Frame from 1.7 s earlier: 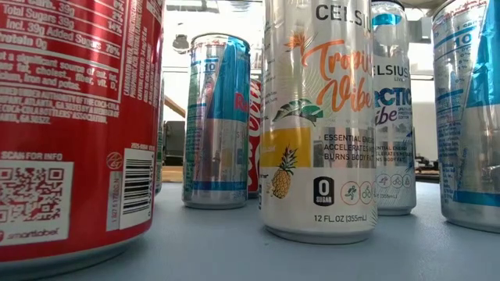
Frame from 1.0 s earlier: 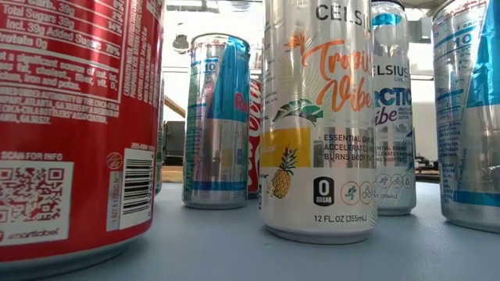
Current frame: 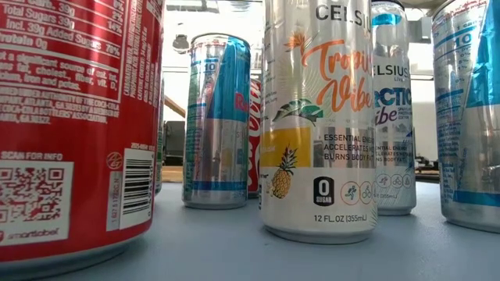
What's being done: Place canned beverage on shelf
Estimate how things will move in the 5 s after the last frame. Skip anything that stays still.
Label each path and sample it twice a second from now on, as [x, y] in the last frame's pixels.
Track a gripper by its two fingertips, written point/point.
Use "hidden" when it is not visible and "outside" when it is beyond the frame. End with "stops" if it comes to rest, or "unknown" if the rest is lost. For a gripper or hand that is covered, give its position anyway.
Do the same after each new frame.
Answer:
gripper: outside outside outside outside outside [270, 64]/[317, 64] [270, 71]/[320, 71] [270, 74]/[320, 74] [270, 74]/[320, 74] [270, 75]/[320, 75] [270, 79]/[320, 79]

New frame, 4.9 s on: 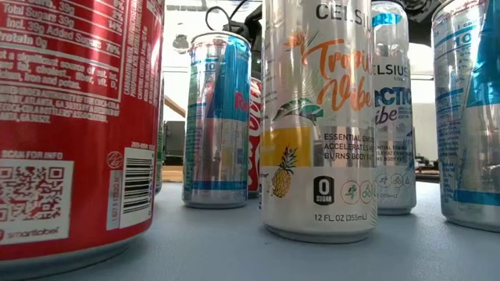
gripper: [270, 78]/[320, 78] [270, 82]/[320, 82] [256, 57]/[304, 57] [243, 32]/[288, 32] [228, 38]/[270, 37] [211, 52]/[251, 50] [195, 66]/[233, 62] [195, 68]/[234, 66] [198, 70]/[235, 66] stops

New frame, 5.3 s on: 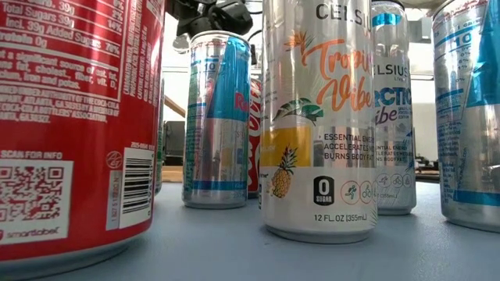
gripper: [199, 72]/[236, 69] [199, 74]/[237, 70] [199, 78]/[237, 74] [199, 78]/[237, 74] [199, 78]/[237, 74] [208, 59]/[237, 56] [208, 59]/[237, 56] [192, 49]/[213, 44] [194, 65]/[221, 58] [197, 69]/[230, 64] [197, 70]/[230, 66]

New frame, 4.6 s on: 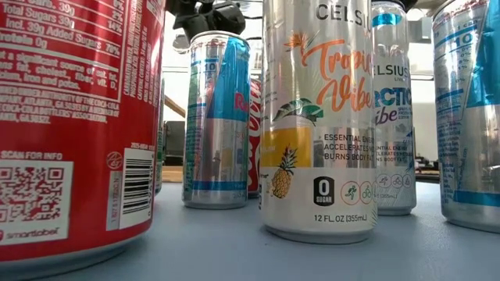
gripper: [197, 69]/[230, 64] [197, 70]/[230, 66] [197, 73]/[230, 69] [196, 73]/[227, 69] [195, 70]/[223, 66] [195, 70]/[223, 66] [193, 77]/[218, 71] [193, 75]/[215, 69] [195, 68]/[216, 64] stops

